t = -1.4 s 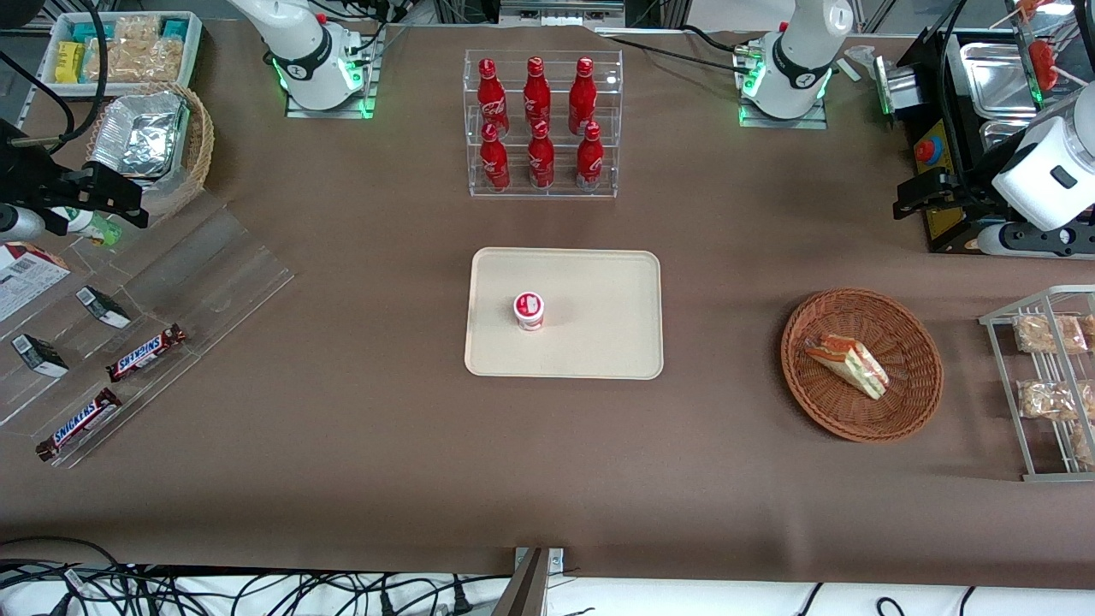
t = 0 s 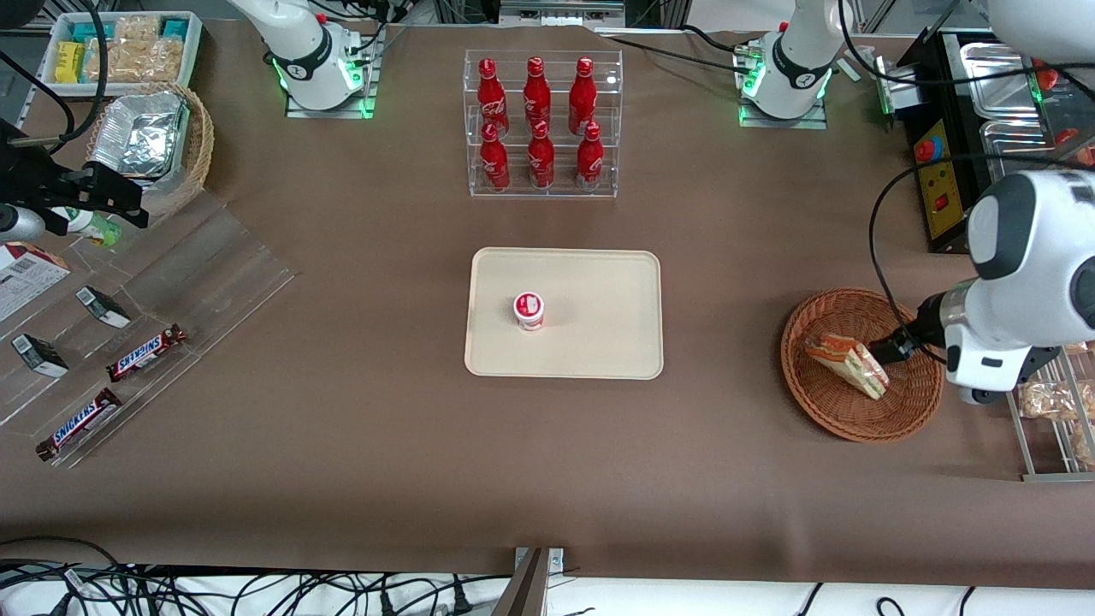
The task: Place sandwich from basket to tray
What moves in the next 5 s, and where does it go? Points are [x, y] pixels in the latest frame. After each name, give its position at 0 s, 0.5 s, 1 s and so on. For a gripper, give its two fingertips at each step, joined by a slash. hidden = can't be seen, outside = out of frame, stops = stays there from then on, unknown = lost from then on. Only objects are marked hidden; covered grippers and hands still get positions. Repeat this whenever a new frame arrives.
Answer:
wrapped triangular sandwich: [850, 364] [850, 364] [850, 364] [850, 364] [857, 368] [844, 371] [765, 355] [717, 326] [656, 303] [624, 303] [616, 303]
gripper: [876, 346]/[921, 314] [863, 384]/[893, 343] [844, 386]/[872, 348] [837, 378]/[864, 343] [843, 371]/[854, 357] [839, 364]/[847, 357] [757, 348]/[766, 343] [714, 313]/[725, 311] [643, 279]/[654, 280] [615, 294]/[624, 294] [607, 293]/[616, 293]

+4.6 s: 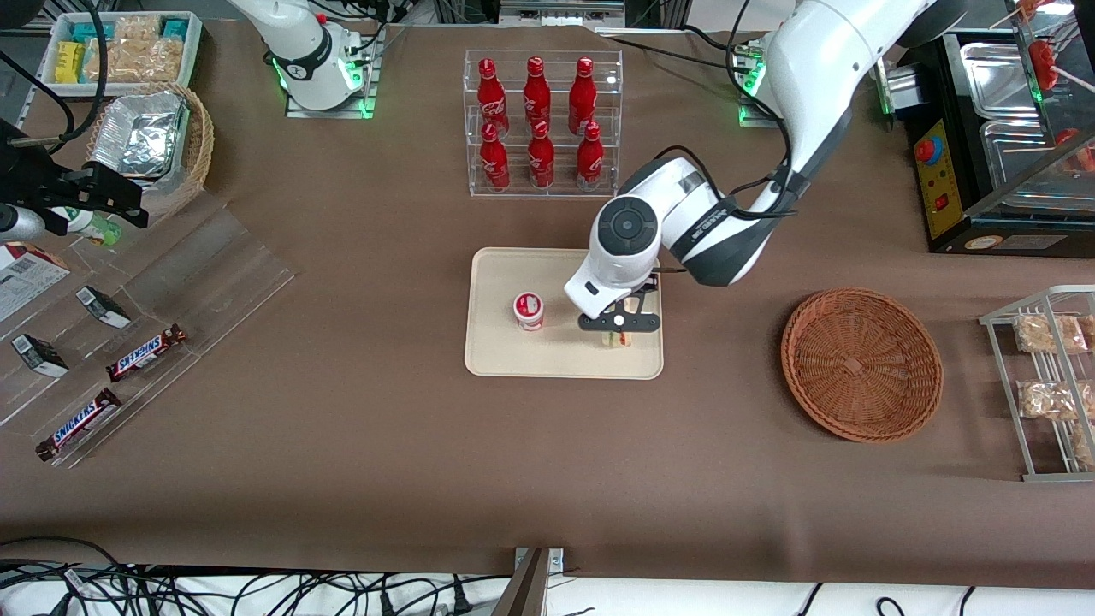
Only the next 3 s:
gripper: [609, 296]/[619, 296] [608, 292]/[617, 292] [604, 291]/[626, 291] [600, 300]/[646, 297] [680, 328]/[734, 311] [748, 328]/[806, 309] [820, 293]/[885, 283]

